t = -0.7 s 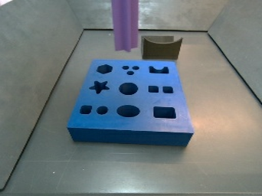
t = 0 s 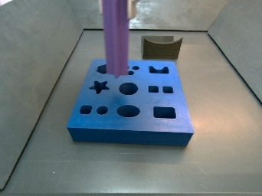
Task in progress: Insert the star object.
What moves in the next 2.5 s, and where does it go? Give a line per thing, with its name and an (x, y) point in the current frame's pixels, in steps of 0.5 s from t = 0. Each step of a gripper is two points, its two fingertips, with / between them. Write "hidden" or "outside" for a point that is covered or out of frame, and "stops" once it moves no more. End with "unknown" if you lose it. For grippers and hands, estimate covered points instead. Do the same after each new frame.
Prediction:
purple star peg: (116, 34) (99, 46) (95, 52) (93, 63) (90, 73) (88, 83)
blue shape-sorting block: (131, 101) (131, 101) (131, 101) (130, 105) (128, 108) (127, 111)
robot gripper: (102, 14)/(131, 18) (85, 31)/(112, 37) (81, 39)/(108, 45) (80, 51)/(105, 56) (78, 62)/(102, 68) (76, 74)/(99, 79)

